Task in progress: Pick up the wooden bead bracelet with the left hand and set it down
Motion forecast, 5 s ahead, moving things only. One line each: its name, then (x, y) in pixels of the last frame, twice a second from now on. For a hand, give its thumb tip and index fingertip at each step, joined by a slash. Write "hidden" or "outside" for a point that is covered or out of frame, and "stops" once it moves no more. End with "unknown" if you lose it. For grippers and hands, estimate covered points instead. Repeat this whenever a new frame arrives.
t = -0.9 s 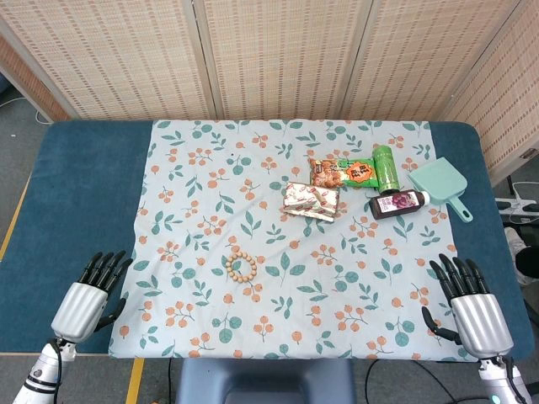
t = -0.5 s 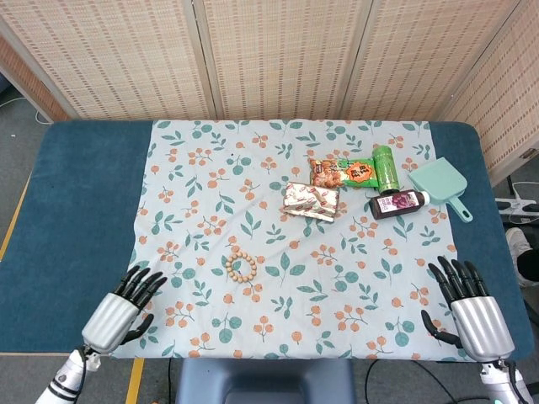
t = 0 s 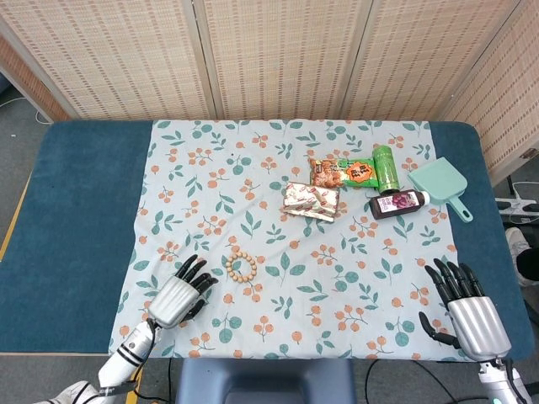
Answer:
wooden bead bracelet: (241, 267) (241, 267) (241, 267) (240, 266) (238, 268) (232, 263) (223, 238) (184, 217) (247, 226) (213, 189) (195, 181)
floral tablecloth: (292, 242) (292, 242) (292, 242) (292, 242) (292, 242) (292, 242) (292, 242) (292, 242) (304, 242) (309, 242) (310, 242)
left robot hand: (203, 300)/(217, 280) (221, 287)/(233, 268) (232, 285)/(243, 271) (234, 282)/(243, 272) (235, 282)/(243, 274) (235, 276)/(241, 269) (230, 246)/(235, 235) (191, 222)/(187, 209) (236, 221)/(249, 219) (210, 187)/(225, 181) (190, 181)/(206, 175)
right robot hand: (420, 312)/(425, 266) (421, 313)/(426, 267) (421, 313)/(426, 267) (422, 314)/(427, 268) (421, 315)/(425, 268) (421, 316)/(425, 269) (423, 317)/(427, 270) (424, 319)/(427, 271) (419, 322)/(420, 274) (415, 324)/(417, 277) (413, 326)/(414, 279)

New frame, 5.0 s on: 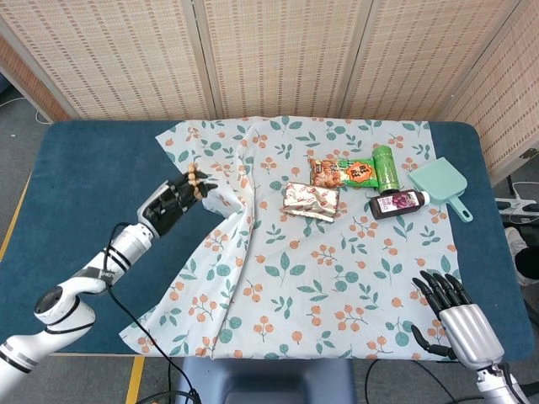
wooden bead bracelet: (195, 181) (202, 211) (206, 232) (209, 240) (215, 253) (218, 269) (215, 274) (206, 284) (232, 250) stops
left robot hand: (190, 181)/(206, 175) (196, 209)/(218, 210) (201, 231)/(227, 237) (205, 244)/(231, 248) (214, 264)/(231, 259) (221, 283)/(221, 269) (216, 295)/(220, 274) (207, 307)/(211, 282) (225, 306)/(227, 263) (211, 300)/(214, 261) (153, 306)/(155, 259)
right robot hand: (413, 326)/(414, 279) (412, 326)/(412, 279) (410, 327)/(410, 279) (410, 326)/(410, 279) (412, 325)/(413, 278) (412, 325)/(413, 278) (414, 325)/(414, 278) (414, 326)/(414, 279) (416, 324)/(418, 277) (417, 322)/(419, 275) (420, 316)/(425, 268)

